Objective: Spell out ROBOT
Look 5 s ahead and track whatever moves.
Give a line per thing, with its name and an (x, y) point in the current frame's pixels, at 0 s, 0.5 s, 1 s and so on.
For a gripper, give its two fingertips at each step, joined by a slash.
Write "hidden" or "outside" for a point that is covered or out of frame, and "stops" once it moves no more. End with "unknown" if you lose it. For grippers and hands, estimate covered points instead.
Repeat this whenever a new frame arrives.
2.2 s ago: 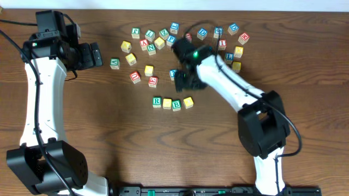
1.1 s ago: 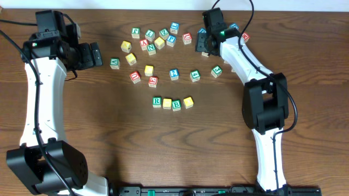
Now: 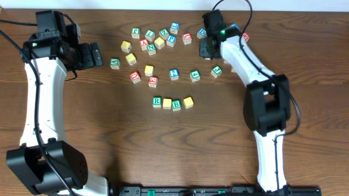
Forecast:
blue T block: (208, 54) (203, 75) (197, 98) hidden hidden hidden hidden hidden hidden hidden hidden
yellow O block: (188, 102) (188, 102) (188, 103) (186, 103) (184, 104) (182, 105) hidden hidden hidden hidden hidden
robot's right gripper: (208, 50)/(213, 50) (200, 73)/(205, 73) (195, 99)/(200, 98) (194, 98)/(199, 97) (190, 100)/(195, 99) (189, 105)/(200, 103) (170, 80)/(181, 78) (129, 91)/(139, 89) (137, 92)/(143, 92) (148, 96)/(154, 96) (150, 96)/(157, 96)

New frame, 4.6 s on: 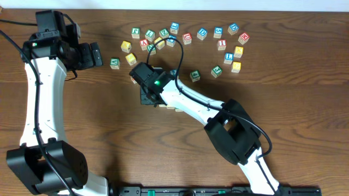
robot's right gripper: (150, 96)/(155, 96) (151, 96)/(157, 95) (159, 84)/(165, 83) (163, 90)/(167, 89) (163, 95)/(166, 95) (165, 94)/(168, 94) (171, 94)/(172, 94) (172, 95)/(172, 95) (180, 91)/(180, 91) (195, 63)/(221, 61) (208, 59)/(238, 57)

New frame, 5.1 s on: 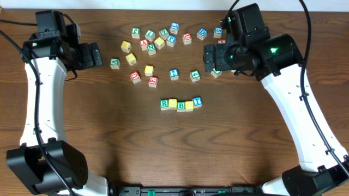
robot's left gripper: (71, 61)/(99, 58) (71, 61)/(99, 58) (71, 61)/(99, 58) (71, 61)/(99, 58) (71, 61)/(99, 58) (71, 61)/(99, 58) (71, 61)/(99, 58) (71, 61)/(99, 58) (65, 49)/(95, 46) (63, 76)/(96, 73) (72, 97)/(106, 96)
robot's right gripper: (208, 59)/(238, 57) (216, 43)/(246, 44) (252, 53)/(279, 61) (272, 96)/(291, 106) (266, 107)/(284, 115) stops

